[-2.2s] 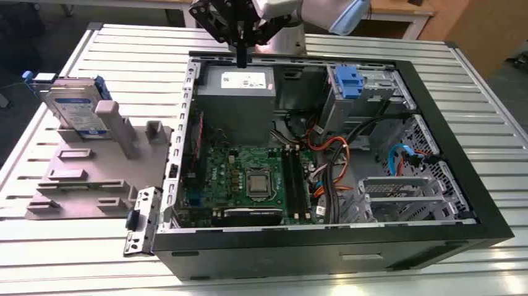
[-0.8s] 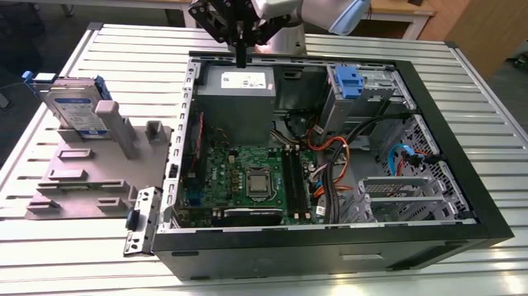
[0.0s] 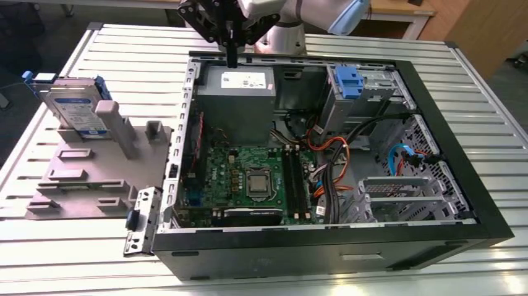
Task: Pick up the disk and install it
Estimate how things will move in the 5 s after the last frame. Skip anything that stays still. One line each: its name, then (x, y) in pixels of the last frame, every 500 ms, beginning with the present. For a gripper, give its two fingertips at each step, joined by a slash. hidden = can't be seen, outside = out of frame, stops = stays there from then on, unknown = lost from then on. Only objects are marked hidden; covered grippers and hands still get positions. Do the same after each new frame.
black robot gripper: (229, 67)/(234, 67) (228, 67)/(233, 67) (226, 67)/(231, 67) (224, 67)/(229, 67) (220, 67)/(225, 67) (214, 67)/(219, 67) (208, 67)/(213, 67) (202, 67)/(207, 67) (195, 67)/(200, 67) (188, 67)/(193, 67) (181, 67)/(186, 67)

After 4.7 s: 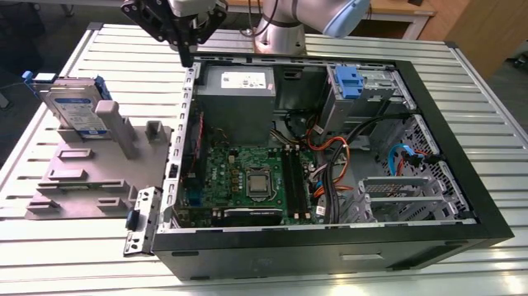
black robot gripper: (185, 67)/(190, 67) (179, 67)/(184, 67) (171, 67)/(176, 67) (163, 67)/(167, 67) (155, 67)/(161, 67) (147, 67)/(153, 67) (139, 67)/(144, 67) (133, 68)/(139, 68) stops

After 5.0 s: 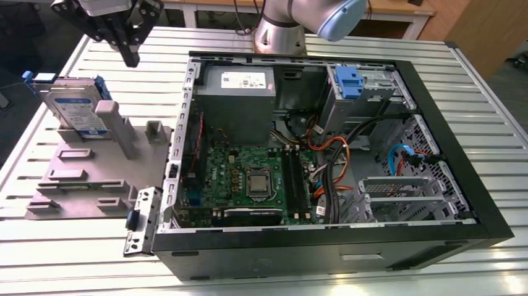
black robot gripper: (130, 67)/(135, 67) (129, 67)/(134, 67) (128, 67)/(134, 67) (127, 67)/(133, 67) (126, 67)/(132, 67) (119, 68)/(125, 68) (112, 68)/(118, 68) (107, 69)/(112, 69) (105, 69)/(111, 69) stops

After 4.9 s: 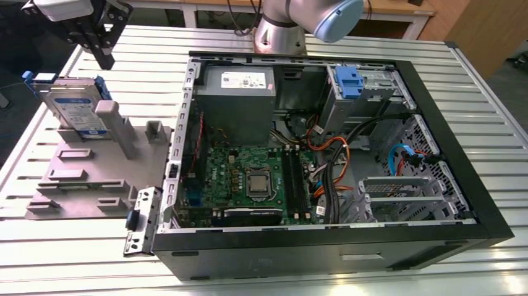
black robot gripper: (103, 69)/(109, 69) (97, 70)/(103, 70) (90, 71)/(96, 71) (82, 72)/(88, 72) (74, 73)/(80, 73) (70, 74)/(76, 74) (68, 75)/(74, 75) (67, 76)/(72, 76) stops

